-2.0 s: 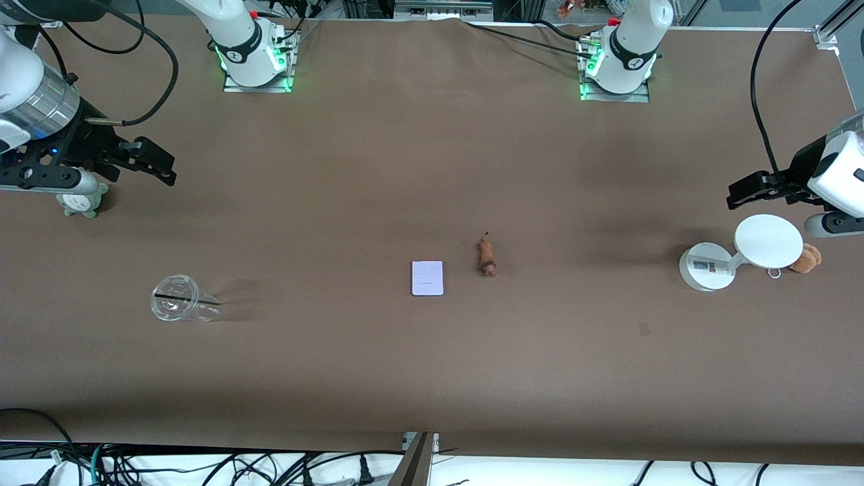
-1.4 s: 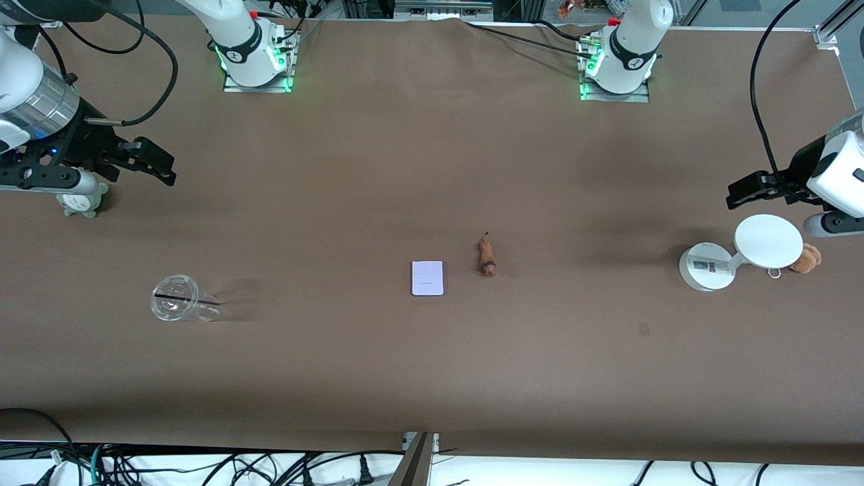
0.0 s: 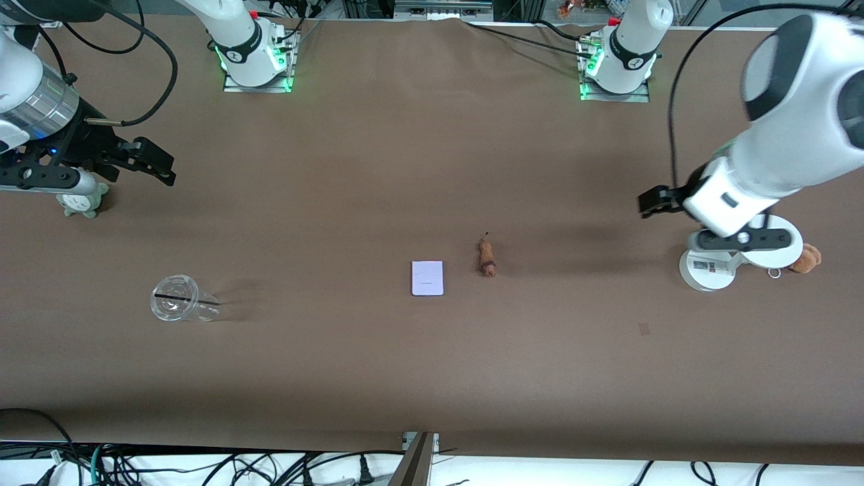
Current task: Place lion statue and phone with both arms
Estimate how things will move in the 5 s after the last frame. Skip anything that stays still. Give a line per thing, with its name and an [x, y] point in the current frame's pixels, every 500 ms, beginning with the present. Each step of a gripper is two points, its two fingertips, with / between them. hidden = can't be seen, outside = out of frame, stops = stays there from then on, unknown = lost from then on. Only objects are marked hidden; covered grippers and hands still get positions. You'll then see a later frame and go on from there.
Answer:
brown lion statue: [486, 255] [486, 255] hidden hidden hidden hidden hidden hidden [652, 275] [655, 269] [660, 264]
robot's left gripper: [645, 213]/[695, 212] [585, 238]/[631, 236] [519, 258]/[561, 254] [475, 263]/[512, 260] [467, 263]/[503, 261] [466, 263]/[499, 261] [474, 256]/[487, 255] [506, 261]/[520, 259] [624, 272]/[638, 271] [640, 267]/[653, 266] [657, 263]/[670, 263]
robot's right gripper: [119, 178]/[171, 181] [119, 178]/[170, 181] [123, 178]/[174, 180] [124, 178]/[176, 180] [126, 178]/[178, 180] [126, 178]/[178, 180] [149, 200]/[198, 203] [192, 214]/[240, 213] [236, 226]/[282, 219] [344, 238]/[384, 241] [395, 251]/[431, 257]

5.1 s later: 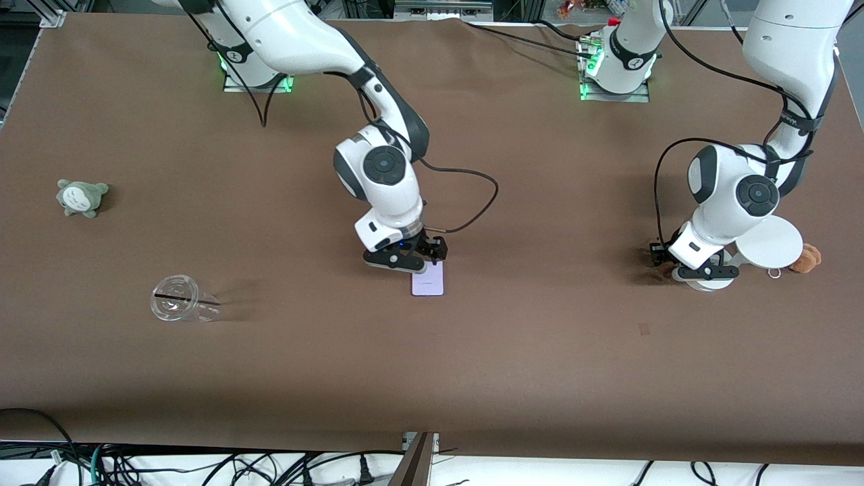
lavender folded phone: [427, 278] [427, 278] [427, 278] [418, 282] [396, 292] [361, 303] [319, 310] [293, 311] [279, 309] [273, 306] [273, 306]
robot's left gripper: [656, 263]/[669, 263] [654, 262]/[667, 262] [648, 263]/[677, 262] [647, 260]/[684, 259] [651, 263]/[691, 263] [698, 258]/[747, 257] [712, 243]/[763, 241] [752, 189]/[809, 184] [740, 184]/[796, 181] stops
robot's right gripper: [398, 256]/[434, 262] [406, 275]/[440, 279] [412, 282]/[447, 284] [414, 284]/[444, 285] [394, 296]/[425, 296] [344, 309]/[376, 306] [299, 315]/[330, 311] [278, 316]/[309, 312] [259, 314]/[289, 309] [256, 313]/[290, 307] [239, 272]/[279, 266]

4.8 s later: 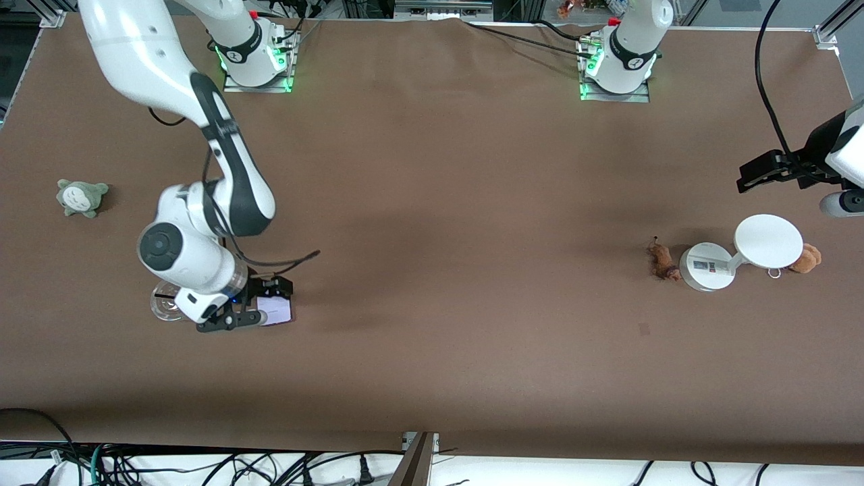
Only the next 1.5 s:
robot's right gripper: [250, 300]/[286, 294] [212, 235]/[256, 229] [154, 168]/[204, 163] [137, 155]/[189, 152]

